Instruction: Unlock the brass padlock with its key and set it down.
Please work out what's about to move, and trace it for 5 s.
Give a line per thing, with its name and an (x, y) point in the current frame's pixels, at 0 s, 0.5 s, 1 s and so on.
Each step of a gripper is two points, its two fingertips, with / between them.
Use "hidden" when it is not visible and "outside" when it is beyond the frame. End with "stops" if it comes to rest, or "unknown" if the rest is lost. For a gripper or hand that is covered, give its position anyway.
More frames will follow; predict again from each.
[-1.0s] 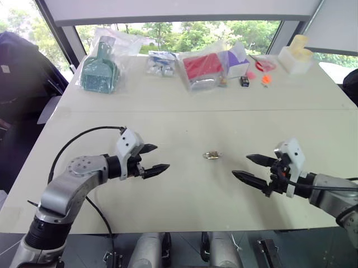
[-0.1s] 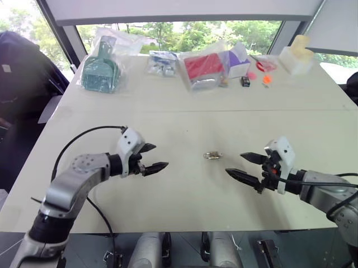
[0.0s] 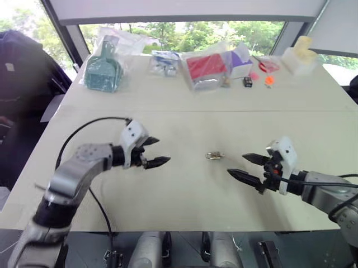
brass padlock: (213, 156) (213, 156) (215, 156) (216, 157) (200, 119) (199, 116) (205, 114) (206, 113) (206, 111) (206, 110) (207, 106)
small silver key: (222, 155) (222, 155) (224, 156) (225, 157) (210, 118) (210, 113) (215, 112) (216, 111) (216, 109) (216, 107) (218, 103)
left gripper: (160, 140)/(171, 158) (215, 136)/(219, 156) (215, 148)/(218, 167) (220, 154)/(223, 160) (205, 116)/(207, 124) (204, 111)/(206, 120) (211, 108)/(214, 118) (212, 107)/(214, 117) (211, 105)/(213, 116) (212, 103)/(214, 114) (213, 99)/(215, 109)
right gripper: (227, 170)/(242, 156) (227, 170)/(244, 157) (226, 167)/(245, 156) (224, 168)/(243, 156) (217, 119)/(232, 121) (212, 106)/(215, 107) (211, 109)/(214, 109) (213, 106)/(214, 108) (213, 104)/(214, 106) (217, 103)/(218, 105) (220, 98)/(221, 101)

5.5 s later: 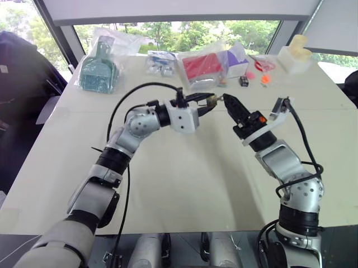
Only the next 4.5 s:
brass padlock: (208, 102) (209, 107) (211, 113) (210, 118) (213, 118) (211, 118) (211, 117) (211, 116) (211, 116) (210, 145)
small silver key: (220, 99) (222, 104) (224, 111) (222, 118) (223, 113) (222, 112) (222, 114) (222, 116) (222, 117) (218, 143)
left gripper: (215, 94)/(216, 104) (216, 100)/(217, 111) (219, 106)/(217, 118) (217, 104)/(214, 126) (200, 106)/(205, 131) (204, 100)/(210, 124) (202, 96)/(208, 120) (200, 91)/(205, 116) (193, 90)/(201, 113) (175, 125)/(182, 145)
right gripper: (223, 94)/(224, 97) (220, 101)/(221, 104) (216, 110)/(217, 113) (211, 119)/(213, 121) (213, 118)/(214, 121) (211, 118)/(213, 120) (211, 118)/(212, 120) (211, 118)/(212, 120) (210, 119)/(212, 121) (210, 146)/(212, 148)

